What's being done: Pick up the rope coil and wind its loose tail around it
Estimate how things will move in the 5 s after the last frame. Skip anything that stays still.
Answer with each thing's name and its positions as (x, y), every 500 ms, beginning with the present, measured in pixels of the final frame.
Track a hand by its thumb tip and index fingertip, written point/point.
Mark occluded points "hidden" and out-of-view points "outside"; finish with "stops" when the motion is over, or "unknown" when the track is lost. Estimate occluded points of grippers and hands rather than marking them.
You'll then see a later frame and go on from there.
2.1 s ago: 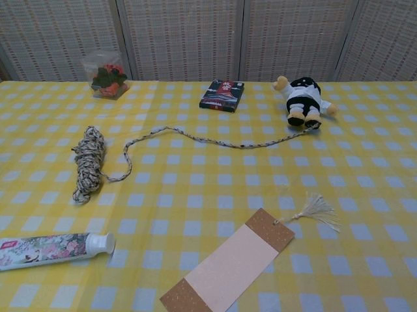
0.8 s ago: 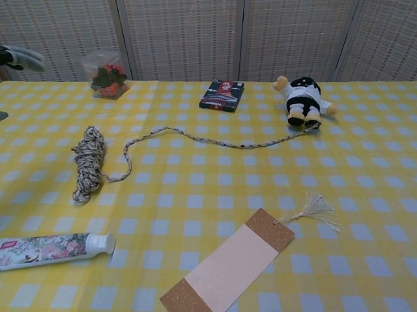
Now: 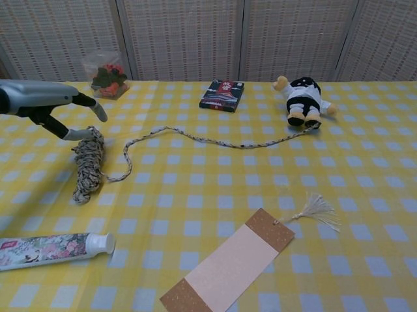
speckled rope coil: (91, 162) (90, 162) (89, 157) (89, 157) (89, 157) (89, 157) (89, 156) (88, 154) (87, 150) (89, 112) (92, 76)
left robot hand: (91, 134)/(105, 120) (90, 147)/(101, 135) (57, 148)/(60, 145) (62, 152)/(74, 132) (76, 160)/(85, 136) (86, 164)/(85, 145) (89, 165)/(85, 148) (90, 164)/(84, 147) (89, 160)/(85, 142) (94, 124)/(89, 101) (98, 91)/(94, 62)

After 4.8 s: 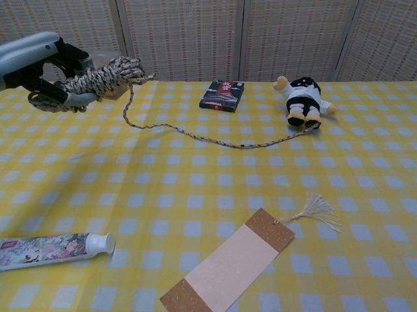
speckled rope coil: (91, 83) (93, 66) (82, 70) (81, 75) (79, 81) (77, 81) (72, 82) (69, 85) (68, 87) (67, 88) (64, 81)
left robot hand: (96, 97)/(92, 70) (100, 81)/(97, 49) (94, 79)/(87, 52) (95, 84)/(88, 56) (93, 89)/(86, 61) (90, 89)/(83, 61) (85, 90)/(77, 63) (81, 91)/(73, 65) (81, 93)/(72, 67) (80, 94)/(71, 69) (77, 86)/(68, 62)
right robot hand: outside outside (373, 92)/(351, 93) (319, 107)/(299, 92) (293, 117)/(269, 83) (280, 129)/(268, 116) (272, 141)/(265, 132) (270, 144)/(266, 137) (274, 145)/(272, 140) (277, 145)/(276, 142) (276, 143)/(276, 139)

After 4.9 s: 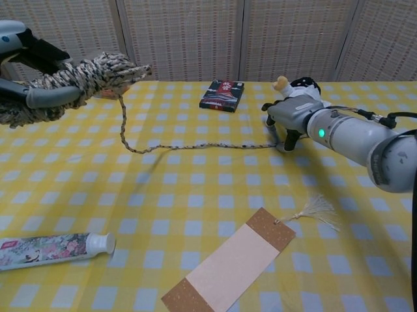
speckled rope coil: (66, 88) (56, 52) (61, 42) (114, 60) (167, 64) (182, 47) (141, 12) (108, 0) (96, 0) (98, 13) (129, 64)
left robot hand: (79, 94)/(71, 69) (68, 55)/(55, 33) (78, 42)/(61, 24) (131, 60)/(115, 44) (183, 65)/(166, 45) (201, 39)/(182, 25) (162, 1)/(143, 0) (124, 0)/(108, 0) (113, 0)/(98, 0) (120, 10)/(104, 0) (144, 70)/(132, 45)
right robot hand: (277, 146)/(276, 143) (275, 128)/(274, 125) (261, 100)/(260, 96) (201, 34)/(201, 27) (177, 8)/(177, 5) (193, 7)/(193, 5) (242, 43)/(243, 37) (270, 97)/(270, 93) (278, 130)/(277, 126) (262, 133)/(260, 129) (182, 62)/(180, 57)

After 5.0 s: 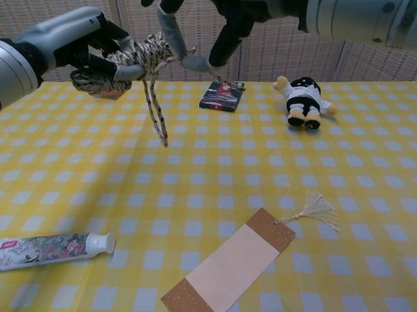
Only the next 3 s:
speckled rope coil: (129, 64) (157, 84) (172, 66) (135, 18) (107, 2) (93, 6) (89, 24)
left robot hand: (144, 70)/(132, 45) (165, 95)/(158, 65) (179, 77)/(168, 44) (150, 14)/(136, 8) (125, 0)/(110, 0) (115, 4)/(99, 0) (106, 28)/(90, 5)
right robot hand: (182, 62)/(180, 57) (162, 25)/(162, 19) (186, 22)/(186, 16) (226, 62)/(226, 57) (245, 101)/(245, 97) (251, 116)/(234, 96) (306, 97)/(274, 41)

